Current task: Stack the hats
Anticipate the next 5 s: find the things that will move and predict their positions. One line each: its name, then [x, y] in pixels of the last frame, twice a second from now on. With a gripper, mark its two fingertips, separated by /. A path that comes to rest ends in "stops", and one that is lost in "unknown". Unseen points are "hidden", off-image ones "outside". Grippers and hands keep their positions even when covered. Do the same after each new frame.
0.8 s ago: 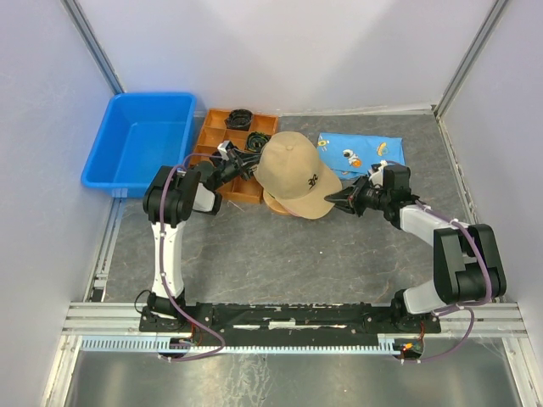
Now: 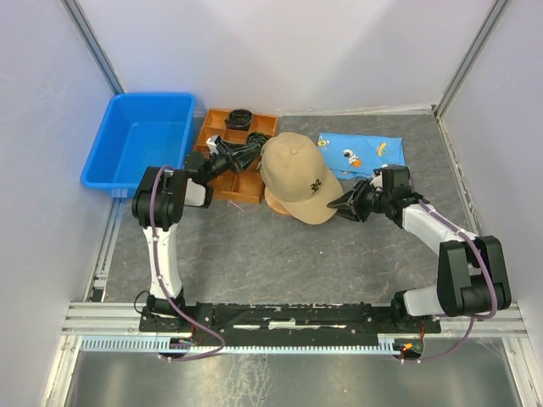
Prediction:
robot's left gripper: [259, 150]/[256, 145] [251, 142]/[250, 137] [248, 123]/[248, 117] [247, 124]/[245, 118] [251, 102]/[246, 98] [241, 80]/[240, 75] [196, 154]/[214, 142] [171, 207]/[196, 198] [176, 209]/[202, 206] [178, 192]/[204, 191] [175, 194]/[200, 192]
robot's right gripper: [330, 206]/[333, 211] [333, 210]/[342, 222] [340, 211]/[354, 225] [342, 212]/[356, 225] [346, 215]/[362, 228] [364, 191]/[389, 201] [374, 179]/[404, 186] [367, 178]/[396, 184] [365, 179]/[394, 185] [376, 195]/[405, 197] [373, 203]/[399, 203]

